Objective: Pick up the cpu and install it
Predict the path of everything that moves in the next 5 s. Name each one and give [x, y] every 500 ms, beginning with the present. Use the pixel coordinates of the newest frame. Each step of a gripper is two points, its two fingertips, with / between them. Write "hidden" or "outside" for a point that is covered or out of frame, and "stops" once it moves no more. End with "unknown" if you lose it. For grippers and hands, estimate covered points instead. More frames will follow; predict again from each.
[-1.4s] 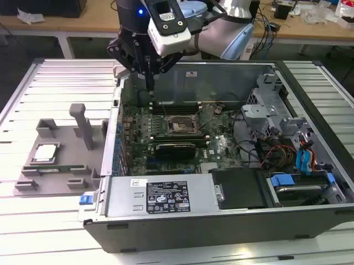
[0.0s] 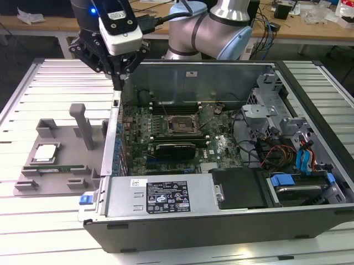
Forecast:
gripper: [124, 89]/[123, 89] [114, 89]/[114, 89] [108, 89]/[108, 89] [103, 89]/[102, 89] [95, 89]/[95, 89] [86, 89]/[86, 89] [78, 90]/[78, 90] [70, 90]/[70, 90] [64, 90]/[64, 90] [58, 90]/[58, 90] [52, 90]/[52, 90]

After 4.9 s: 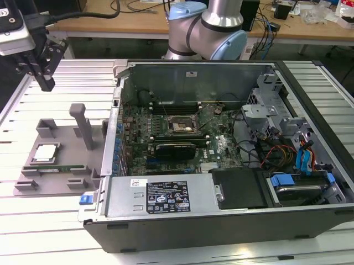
gripper: [53, 90]/[52, 90] [46, 90]/[45, 90] [40, 90]/[40, 90] [30, 88]/[29, 88] [18, 88]/[18, 88] [17, 88]/[17, 88] [17, 88]/[17, 88] [18, 88]/[16, 88] [27, 87]/[5, 87] [29, 89]/[6, 89] [31, 93]/[8, 92]

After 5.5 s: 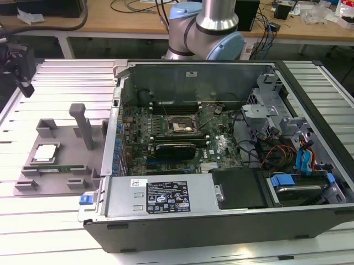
gripper: [33, 95]/[10, 95] [34, 98]/[12, 98] [36, 101]/[13, 100] [37, 103]/[15, 102] [38, 105]/[16, 105] [39, 107]/[18, 107] [40, 109]/[19, 108] [41, 110]/[20, 110] [42, 112]/[21, 111] [43, 113]/[22, 113] [44, 115]/[23, 115]

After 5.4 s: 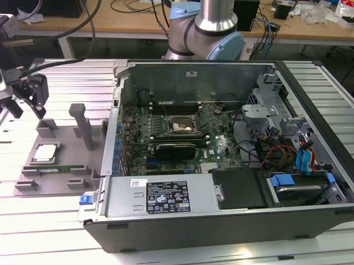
gripper: [45, 116]/[24, 116] [45, 118]/[25, 117] [46, 119]/[26, 119] [47, 121]/[27, 121] [49, 123]/[29, 123] [50, 126]/[30, 125] [51, 128]/[32, 128] [53, 130]/[33, 130] [53, 133]/[34, 133] [53, 136]/[33, 136] [53, 137]/[34, 137]

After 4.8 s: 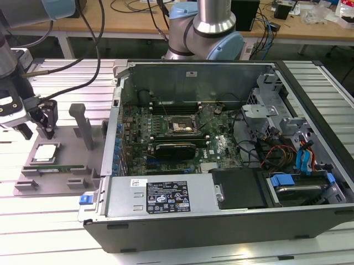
gripper: [53, 136]/[33, 137] [53, 138]/[34, 138] [54, 139]/[34, 139] [54, 140]/[35, 140] [55, 141]/[36, 141] [55, 142]/[36, 142] [56, 143]/[37, 143] [56, 143]/[37, 144] stops

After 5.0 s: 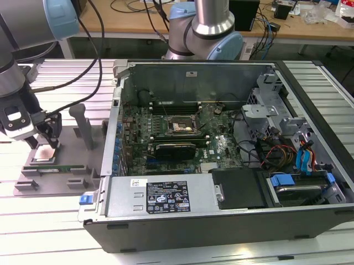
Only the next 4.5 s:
gripper: [57, 146]/[39, 146] [58, 147]/[39, 147] [57, 151]/[38, 152] [59, 150]/[36, 152] [60, 150]/[36, 152] [60, 151]/[37, 153] [59, 152]/[39, 154] stops

